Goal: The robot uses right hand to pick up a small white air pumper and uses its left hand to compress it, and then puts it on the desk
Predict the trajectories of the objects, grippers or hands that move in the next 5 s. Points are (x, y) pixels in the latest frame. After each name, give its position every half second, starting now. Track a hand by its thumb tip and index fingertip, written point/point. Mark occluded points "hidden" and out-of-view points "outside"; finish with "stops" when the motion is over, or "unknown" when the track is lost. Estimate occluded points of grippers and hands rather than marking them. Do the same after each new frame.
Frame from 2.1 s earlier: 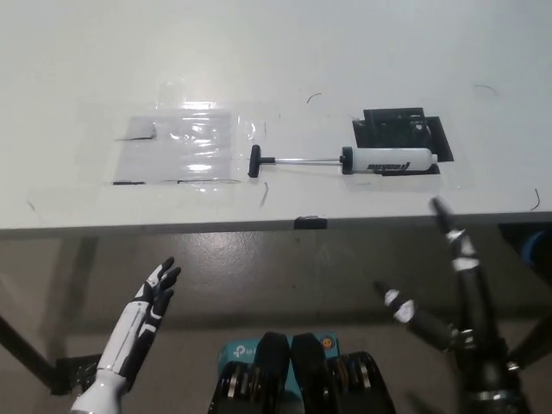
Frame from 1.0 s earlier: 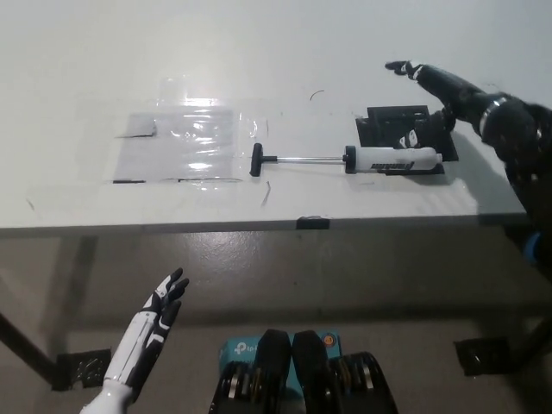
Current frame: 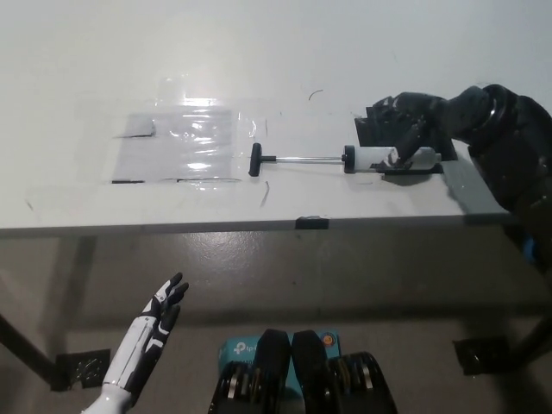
small white air pump: (352, 160) (352, 160) (352, 160) (352, 160) (352, 160) (351, 138) (352, 130) (359, 124) (353, 102) (335, 96) (304, 141)
left robot hand: (178, 306)/(180, 274) (177, 304)/(179, 273) (175, 303)/(177, 272) (174, 302)/(176, 270) (173, 300)/(175, 267) (172, 296)/(175, 264) (169, 282)/(172, 250) (168, 274)/(168, 242) (165, 269)/(164, 237) (150, 253)/(152, 221) (77, 178)/(102, 147)
right robot hand: (385, 163)/(373, 106) (373, 167)/(367, 106) (382, 178)/(379, 115) (387, 180)/(383, 119) (386, 180)/(382, 120) (367, 155)/(363, 121) (381, 161)/(384, 120) (395, 153)/(396, 115) (392, 136)/(390, 100) (378, 131)/(376, 90) (353, 166)/(329, 108)

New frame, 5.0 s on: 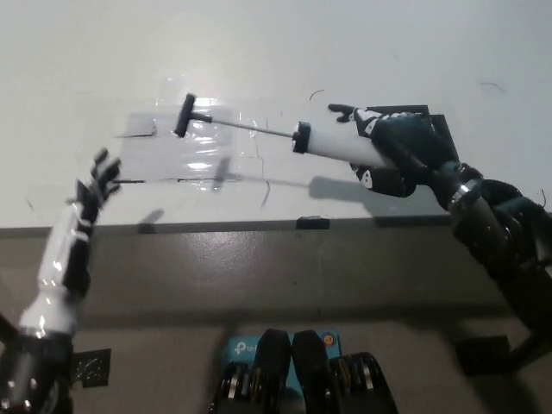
small white air pump: (305, 140) (289, 157) (287, 173) (290, 177) (291, 178) (283, 178) (276, 183) (267, 185) (263, 182) (258, 175) (276, 162)
left robot hand: (80, 182)/(105, 151) (32, 129)/(54, 90) (50, 140)/(80, 80) (81, 160)/(115, 87) (105, 179)/(138, 99) (102, 174)/(134, 94) (122, 162)/(154, 79) (131, 157)/(163, 70) (135, 153)/(167, 65) (138, 140)/(172, 50) (131, 139)/(166, 50)
right robot hand: (353, 166)/(330, 107) (352, 174)/(312, 124) (352, 187)/(307, 135) (354, 191)/(310, 141) (355, 193)/(314, 152) (346, 196)/(306, 157) (310, 205)/(267, 163) (293, 208)/(265, 168) (286, 203)/(262, 164) (275, 195)/(252, 156) (292, 183)/(259, 141)

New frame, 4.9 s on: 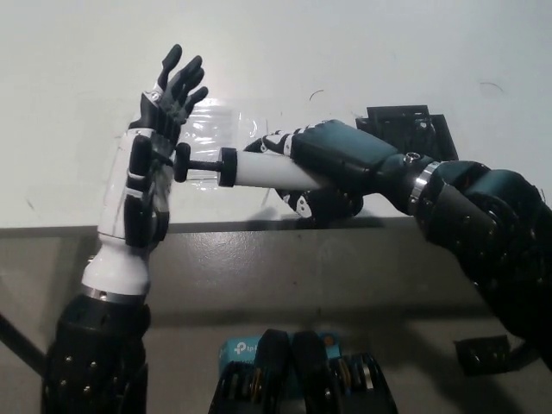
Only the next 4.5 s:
small white air pump: (262, 171) (363, 103) (383, 81) (388, 95) (398, 126) (419, 143) stops
left robot hand: (142, 137)/(178, 47) (55, 151)/(87, 65) (69, 234)/(95, 162) (78, 255)/(101, 192) (83, 257)/(107, 193) (84, 259)/(107, 196) (92, 261)/(114, 201) (103, 266)/(125, 211) (111, 277)/(132, 229) (107, 287)/(129, 239)
right robot hand: (279, 191)/(246, 151) (377, 132)/(344, 76) (393, 107)/(374, 59) (398, 116)/(380, 72) (402, 146)/(382, 103) (396, 161)/(378, 92) (387, 148)/(391, 28) (368, 267)/(410, 145) (365, 310)/(416, 207) (360, 309)/(409, 209)

